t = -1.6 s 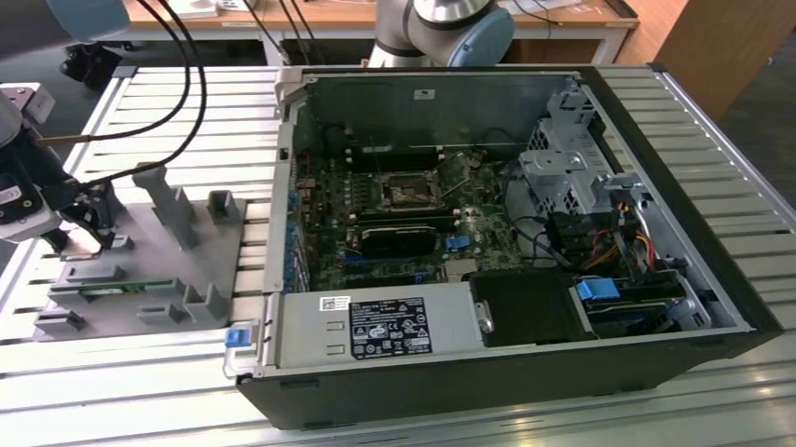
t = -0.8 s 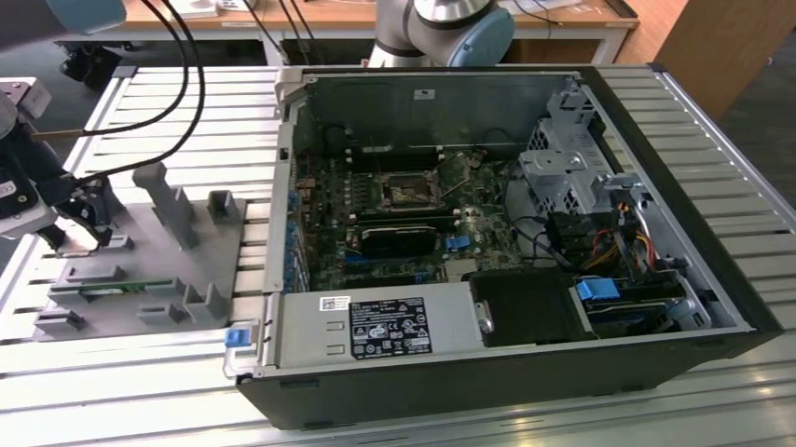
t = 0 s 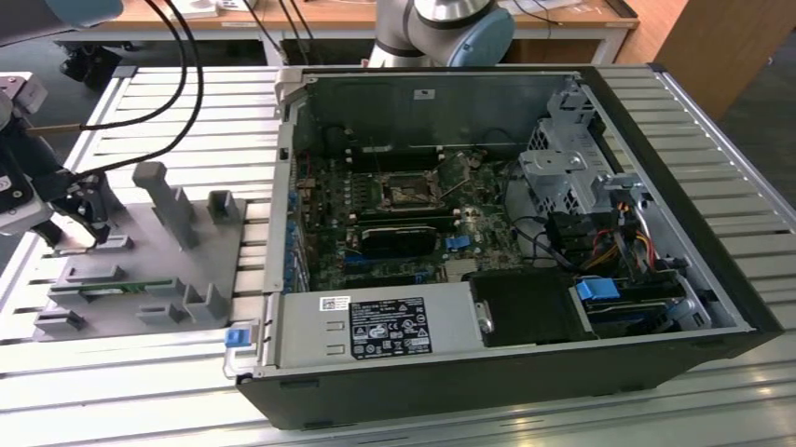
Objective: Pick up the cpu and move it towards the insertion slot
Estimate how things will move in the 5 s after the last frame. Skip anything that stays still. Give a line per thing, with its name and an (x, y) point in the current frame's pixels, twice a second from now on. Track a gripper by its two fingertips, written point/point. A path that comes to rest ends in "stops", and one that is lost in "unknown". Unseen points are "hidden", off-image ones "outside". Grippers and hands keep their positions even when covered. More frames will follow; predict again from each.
square silver CPU: (76, 240) (74, 238) (71, 236) (69, 234) (67, 231) (65, 228) (63, 226) (59, 223) (57, 220) (53, 217) (50, 214)
gripper: (100, 237)/(60, 240) (99, 235)/(58, 238) (97, 234)/(57, 236) (95, 231)/(54, 234) (93, 229)/(52, 232) (91, 227)/(50, 230) (89, 225)/(48, 228) (87, 222)/(45, 225) (85, 219)/(42, 222) (82, 217)/(39, 219) (79, 214)/(36, 216)

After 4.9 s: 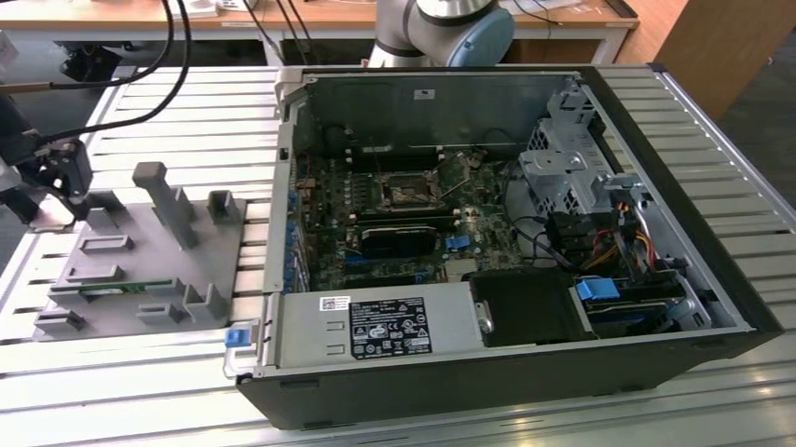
square silver CPU: (51, 215) (47, 211) (43, 208) (39, 204) (35, 200) (31, 195) (27, 191) (22, 186) (18, 181) (13, 177) (9, 171)
gripper: (80, 214)/(37, 217) (77, 211)/(33, 214) (74, 207)/(29, 210) (70, 203)/(25, 206) (66, 199)/(21, 202) (63, 195)/(17, 198) (59, 191)/(12, 194) (55, 186)/(8, 189) (51, 182)/(3, 184) (46, 176)/outside (41, 171)/outside

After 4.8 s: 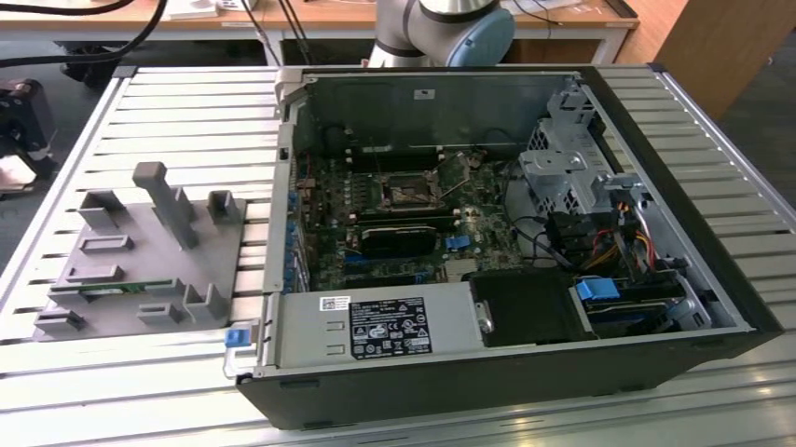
square silver CPU: (10, 174) (7, 167) (4, 161) (1, 154) hidden hidden hidden hidden hidden hidden hidden
gripper: (43, 173)/outside (38, 168)/outside (33, 162)/outside (27, 155)/outside (21, 148)/outside (14, 141)/outside (7, 132)/outside (0, 125)/outside outside outside (8, 118)/outside

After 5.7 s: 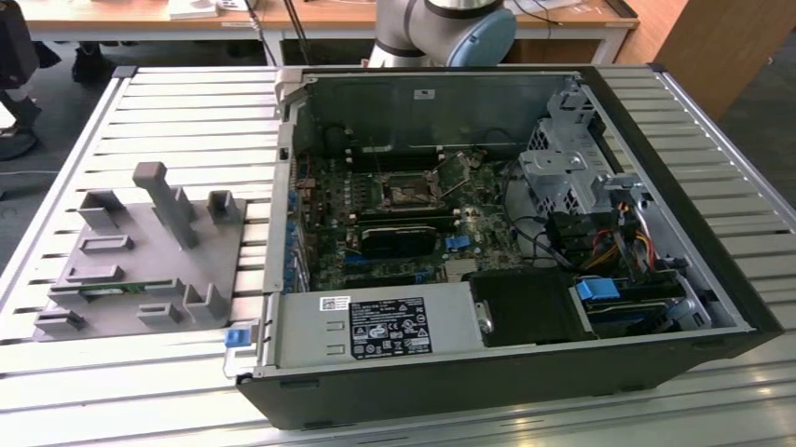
square silver CPU: (0, 118) (7, 117) (17, 117) (26, 117) (35, 117) (44, 117) (54, 116) (64, 115) (72, 115) (81, 115) (90, 115)
gripper: (24, 118)/outside (37, 118)/outside (51, 117)/outside (60, 117)/(5, 119) (68, 117)/(13, 119) (78, 117)/(23, 119) (87, 116)/(33, 118) (95, 116)/(41, 118) (103, 116)/(49, 118) (112, 116)/(58, 118) (120, 115)/(67, 117)

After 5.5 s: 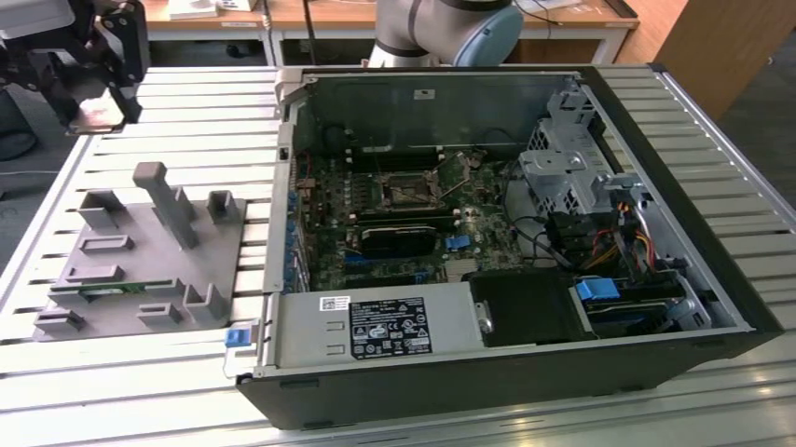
square silver CPU: (98, 115) (108, 115) (117, 115) (126, 115) (133, 115) (140, 115) (146, 115) (153, 114) (162, 114) (168, 113) (175, 113)
gripper: (129, 115)/(75, 117) (138, 115)/(85, 117) (147, 115)/(94, 117) (155, 115)/(103, 117) (162, 114)/(109, 116) (168, 114)/(115, 116) (175, 114)/(123, 116) (182, 114)/(130, 116) (189, 114)/(138, 116) (197, 114)/(145, 115) (204, 113)/(153, 115)

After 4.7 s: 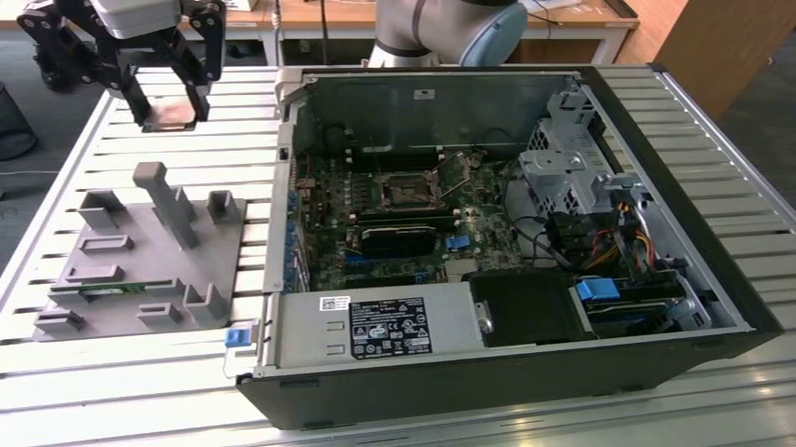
square silver CPU: (170, 113) (178, 113) (188, 113) (202, 112) (215, 112) (227, 111) (237, 110) (247, 109) (258, 107) (266, 105) (271, 104)
gripper: (200, 114)/(148, 115) (207, 113)/(156, 115) (216, 113)/(165, 115) (229, 113)/(179, 115) (241, 113)/(191, 114) (253, 112)/(203, 114) (262, 111)/(213, 113) (273, 110)/(224, 112) (284, 109)/(235, 110) (292, 107)/(244, 108) (300, 105)/(252, 107)

